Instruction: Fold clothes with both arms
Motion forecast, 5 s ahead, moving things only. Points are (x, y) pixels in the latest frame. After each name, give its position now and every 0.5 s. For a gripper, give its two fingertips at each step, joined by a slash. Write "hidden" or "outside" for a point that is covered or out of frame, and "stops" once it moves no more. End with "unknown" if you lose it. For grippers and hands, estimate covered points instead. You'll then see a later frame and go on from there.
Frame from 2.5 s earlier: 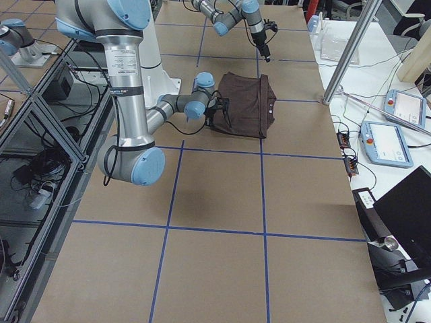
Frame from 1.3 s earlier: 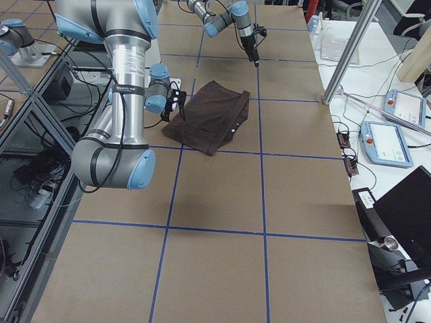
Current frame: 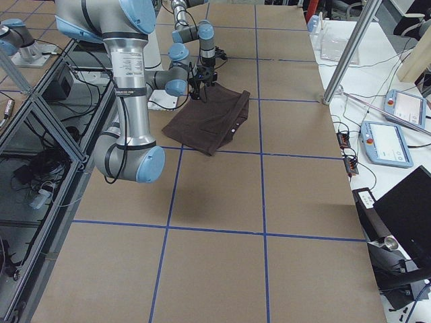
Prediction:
dark brown shirt: (209, 118) (213, 113) (217, 108) (224, 105) (234, 102) (244, 100) (249, 99) stops
robot's left gripper: (208, 82)/(213, 86) (211, 84)/(211, 84) (224, 76)/(224, 76) (251, 72)/(251, 72) (276, 79)/(276, 79) (283, 81)/(283, 81) (285, 80)/(285, 80) (283, 75)/(288, 78) (270, 59)/(275, 65) (267, 53)/(271, 59) (266, 53)/(270, 59)
robot's right gripper: (205, 84)/(200, 99) (205, 84)/(201, 99) (206, 86)/(201, 100) (206, 87)/(202, 102) (207, 88)/(202, 103) (207, 89)/(202, 103) (207, 90)/(202, 105) (212, 93)/(207, 107) (215, 97)/(214, 108) (214, 101)/(216, 110) (209, 104)/(212, 113)

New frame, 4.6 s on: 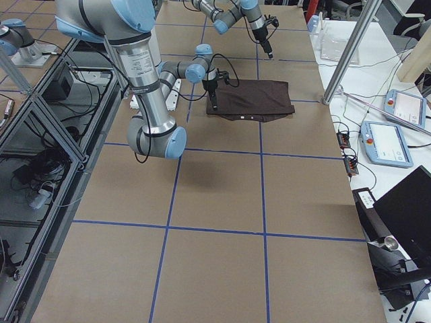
robot's right gripper: (213, 101)/(216, 110) (210, 105)/(212, 114) (209, 108)/(212, 117) (210, 111)/(213, 119) (213, 113)/(216, 121) (217, 119)/(219, 127) (224, 115)/(227, 125) (245, 102)/(248, 111) (256, 106)/(258, 115) (256, 110)/(259, 119) (262, 122)/(266, 131)

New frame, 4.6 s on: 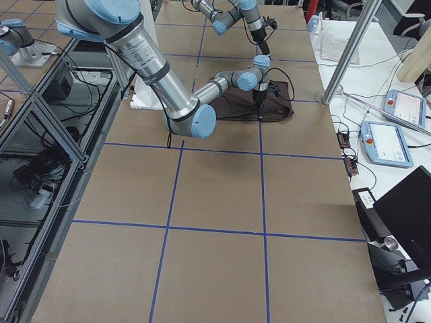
robot's left gripper: (264, 55)/(268, 61) (265, 55)/(268, 61) (264, 55)/(268, 60) (265, 53)/(268, 58) (263, 41)/(265, 45) (261, 38)/(263, 42) stops
robot's right gripper: (256, 111)/(259, 121) (264, 124)/(269, 134) (272, 110)/(277, 121) (281, 105)/(285, 116) (282, 103)/(287, 113) (279, 98)/(283, 109) (280, 99)/(283, 110) (283, 105)/(286, 116) (289, 109)/(292, 120) (291, 114)/(294, 124) (294, 117)/(299, 127)

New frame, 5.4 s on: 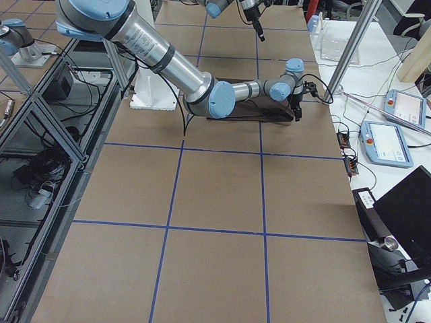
robot's left gripper: (261, 38)/(263, 42) (261, 38)/(263, 42) (261, 38)/(263, 42) (261, 38)/(263, 41) (260, 38)/(262, 42) (238, 51)/(241, 53) (216, 67)/(222, 71) (211, 75)/(216, 80) (211, 77)/(216, 81) (210, 78)/(215, 82) (213, 81)/(213, 81)
robot's right gripper: (293, 110)/(297, 121) (283, 105)/(286, 116) (280, 110)/(285, 120) (281, 121)/(286, 131) (283, 112)/(288, 122) (262, 104)/(264, 117) (247, 106)/(247, 120) (244, 104)/(244, 118) stops

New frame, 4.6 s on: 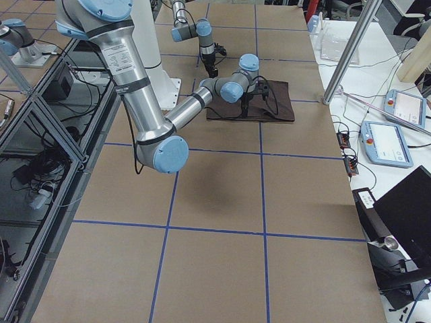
robot's right gripper: (244, 104)/(244, 118) (244, 103)/(243, 117) (234, 102)/(229, 115) (222, 104)/(213, 114) (215, 109)/(205, 117) (212, 110)/(202, 119) (211, 111)/(201, 119) (211, 111)/(202, 119) (211, 111)/(203, 118) (210, 111)/(206, 114) (209, 110)/(208, 111)

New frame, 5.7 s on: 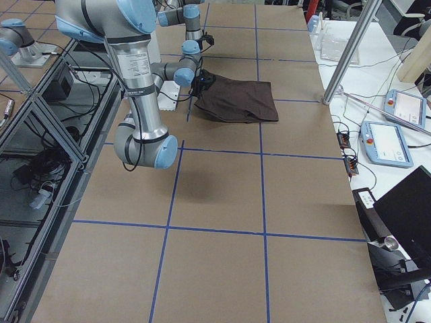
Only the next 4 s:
dark brown shirt: (236, 100) (226, 98) (229, 99) (235, 99) (241, 99) (245, 100) stops
robot's left gripper: (199, 73)/(199, 74) (188, 68)/(189, 69) (207, 63)/(207, 63) (235, 69)/(235, 69) (246, 71)/(246, 71) (250, 73)/(250, 73) (260, 66)/(265, 70) (262, 53)/(266, 59) (262, 18)/(261, 25)
robot's right gripper: (200, 98)/(200, 98) (192, 95)/(191, 95) (214, 93)/(213, 94) (243, 96)/(243, 97) (255, 102)/(254, 103) (259, 100)/(256, 103) (271, 93)/(262, 103) (277, 94)/(269, 106) (276, 122)/(274, 136)

